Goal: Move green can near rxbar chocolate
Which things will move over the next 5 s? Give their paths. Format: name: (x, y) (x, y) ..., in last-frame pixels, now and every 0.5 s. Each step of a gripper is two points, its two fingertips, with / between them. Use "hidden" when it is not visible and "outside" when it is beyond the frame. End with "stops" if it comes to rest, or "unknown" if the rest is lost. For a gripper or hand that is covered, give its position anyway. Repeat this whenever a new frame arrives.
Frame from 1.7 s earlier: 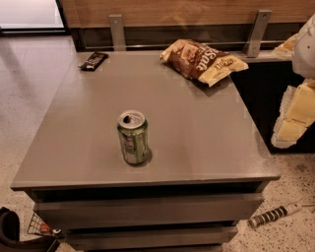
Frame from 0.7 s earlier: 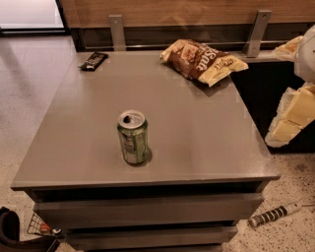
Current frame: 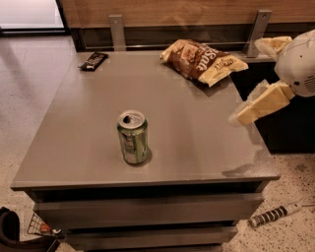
white gripper with yellow fingers: (233, 121)/(257, 43) (227, 122)/(254, 45) (221, 123)/(251, 46) (200, 141)/(233, 67) (181, 145)/(214, 74) (166, 149)/(198, 82) (153, 158)/(185, 94) (137, 162)/(170, 95) (124, 165)/(157, 96) (122, 161)/(151, 103) (123, 145)/(138, 114)

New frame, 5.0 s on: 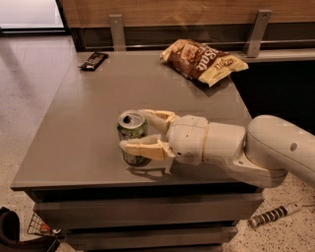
green soda can: (133, 138) (132, 137) (131, 137) (132, 135) (143, 113) (147, 78) (140, 58) (130, 48) (124, 47) (119, 47) (117, 45)
white gripper with yellow fingers: (123, 145)/(138, 114) (122, 142)/(136, 115) (121, 142)/(134, 116) (122, 140)/(136, 113) (134, 115)/(147, 93) (138, 76)/(151, 60) (130, 54)/(143, 43) (119, 44)/(133, 36) (114, 44)/(127, 36) (109, 45)/(122, 36) (107, 43)/(120, 34)

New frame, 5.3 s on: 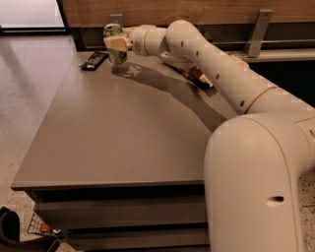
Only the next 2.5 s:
white gripper with yellow fingers: (105, 41)/(119, 33) (106, 44)/(119, 37) (106, 46)/(118, 39) (105, 47)/(118, 40) (107, 47)/(121, 39) (108, 47)/(124, 39)

